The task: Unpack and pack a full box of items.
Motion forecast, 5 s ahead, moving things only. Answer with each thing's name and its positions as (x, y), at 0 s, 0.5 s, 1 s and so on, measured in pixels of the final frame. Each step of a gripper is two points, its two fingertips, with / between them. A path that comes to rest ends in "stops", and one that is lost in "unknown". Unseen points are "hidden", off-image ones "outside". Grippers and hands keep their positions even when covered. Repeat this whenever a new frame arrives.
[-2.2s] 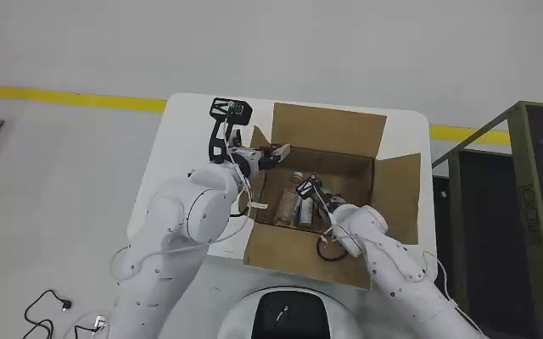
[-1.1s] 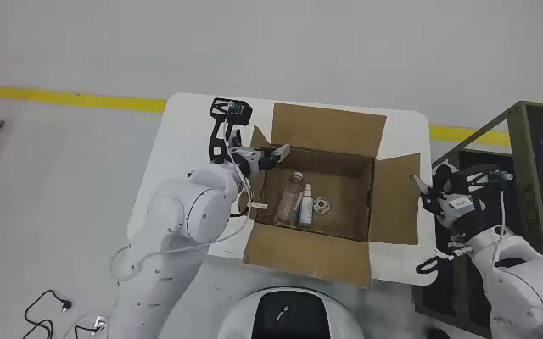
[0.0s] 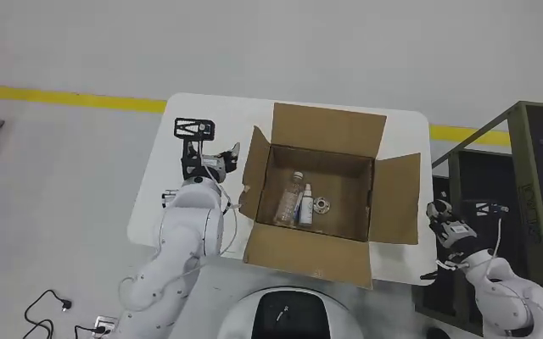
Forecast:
robot's left gripper: (186, 143)/(243, 147) (222, 159)/(223, 159) (242, 168)/(243, 168) (272, 168)/(273, 168) (288, 173)/(289, 174) (293, 184)/(293, 184) (292, 185)/(292, 185) (254, 154)/(295, 176) (238, 159)/(279, 200) (247, 159)/(284, 206) (266, 195)/(279, 259)
robot's right gripper: (427, 204)/(427, 204) (410, 196)/(410, 196) (388, 190)/(388, 190) (352, 198)/(352, 197) (371, 183)/(372, 183) (413, 185)/(414, 185) (410, 186)/(411, 186) (405, 185)/(406, 185) (395, 188)/(395, 188) (394, 189)/(394, 189) (397, 193)/(398, 193)

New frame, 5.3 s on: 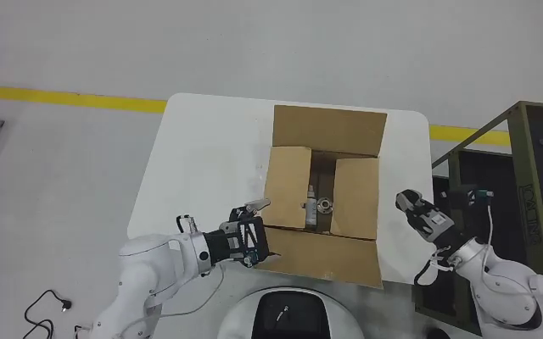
brown cardboard box: (322, 195) (322, 195) (322, 195) (327, 183) (329, 172) stops
robot's left gripper: (265, 195)/(279, 259) (265, 211)/(271, 275) (262, 225)/(262, 283) (267, 204)/(276, 258) (273, 173)/(288, 229) (291, 149)/(309, 202) (287, 146)/(305, 196) (281, 142)/(301, 194) (233, 156)/(260, 202) (236, 175)/(245, 187) (251, 188)/(251, 189)
robot's right gripper: (395, 195)/(395, 194) (395, 199)/(395, 199) (398, 201)/(399, 201) (403, 202)/(404, 202) (416, 197)/(416, 197) (410, 202)/(425, 199) (379, 208)/(392, 203) (371, 205)/(384, 201) (376, 203)/(391, 200) (395, 196)/(409, 193) (413, 199)/(414, 199)

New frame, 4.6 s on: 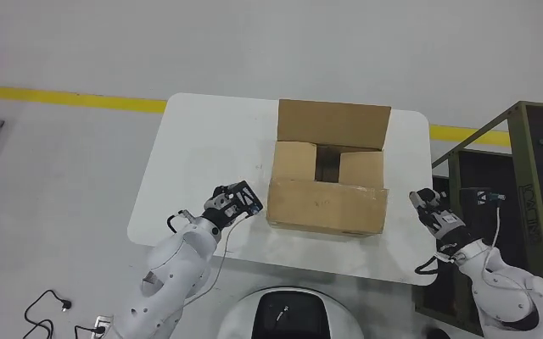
brown cardboard box: (329, 169) (329, 169) (329, 169) (329, 169) (327, 171) (324, 184) (325, 195) stops
robot's left gripper: (241, 183)/(243, 185) (252, 188)/(252, 189) (252, 191)/(252, 192) (257, 199)/(257, 199) (264, 207)/(265, 208) (263, 220)/(263, 220) (248, 213)/(261, 240) (228, 189)/(257, 234) (224, 167)/(261, 210) (220, 162)/(260, 205) (220, 162)/(260, 205)
robot's right gripper: (407, 193)/(417, 193) (413, 201)/(413, 201) (405, 201)/(405, 201) (382, 202)/(383, 202) (375, 209)/(376, 208) (370, 223)/(371, 223) (368, 241)/(383, 233) (410, 213)/(446, 207) (404, 167)/(423, 165) (376, 156)/(395, 153) (361, 159)/(378, 152)

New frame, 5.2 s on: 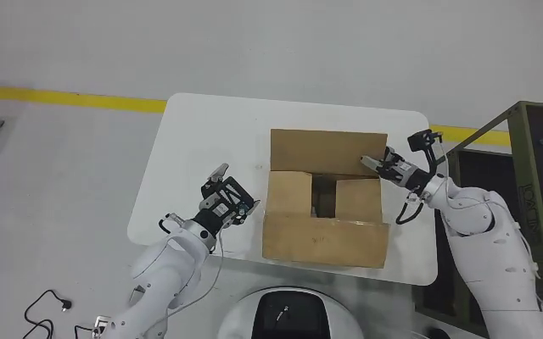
brown cardboard box: (326, 198) (325, 206) (324, 215) (323, 220) stops
robot's left gripper: (220, 162)/(260, 205) (220, 162)/(260, 205) (220, 162)/(260, 205) (233, 168)/(269, 215) (245, 175)/(274, 221) (247, 176)/(275, 221) (231, 159)/(264, 202) (214, 173)/(242, 212) (226, 189)/(250, 228) (233, 181)/(260, 219) (222, 170)/(258, 207)
robot's right gripper: (360, 161)/(377, 152) (364, 171)/(378, 156) (360, 204)/(372, 179) (349, 208)/(361, 194) (349, 202)/(357, 196) (344, 207)/(349, 203) (342, 206)/(343, 205) stops

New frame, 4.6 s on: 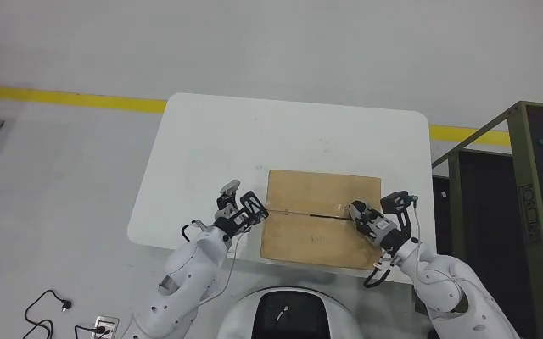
robot's left gripper: (231, 179)/(261, 217) (223, 168)/(260, 205) (239, 157)/(277, 198) (267, 141)/(304, 188) (299, 134)/(333, 187) (240, 122)/(284, 164) (224, 131)/(269, 172) (255, 157)/(287, 201) (278, 183)/(282, 188) (292, 202)/(292, 202) (301, 209)/(301, 209)
robot's right gripper: (347, 206)/(347, 206) (345, 206)/(346, 206) (344, 206)/(344, 206) (344, 204)/(345, 204) (349, 203)/(352, 202) (349, 204)/(373, 191) (360, 190)/(362, 189) (355, 202)/(355, 202) stops

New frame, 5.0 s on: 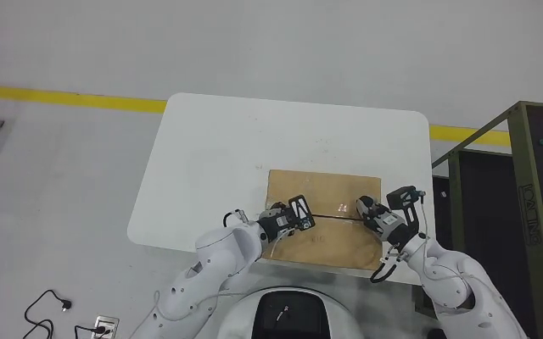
robot's left gripper: (301, 209)/(301, 209) (317, 217)/(317, 218) (333, 213)/(333, 215) (292, 177)/(292, 177) (215, 152)/(243, 173) (196, 147)/(245, 179) stops
robot's right gripper: (355, 201)/(355, 201) (365, 201)/(365, 201) (392, 200)/(392, 199) (379, 194)/(380, 194) (330, 196)/(330, 196) (321, 196)/(322, 196) (267, 207)/(267, 206) (281, 207)/(282, 207) (312, 209)/(313, 209) (343, 206)/(343, 206) (278, 208)/(278, 208)

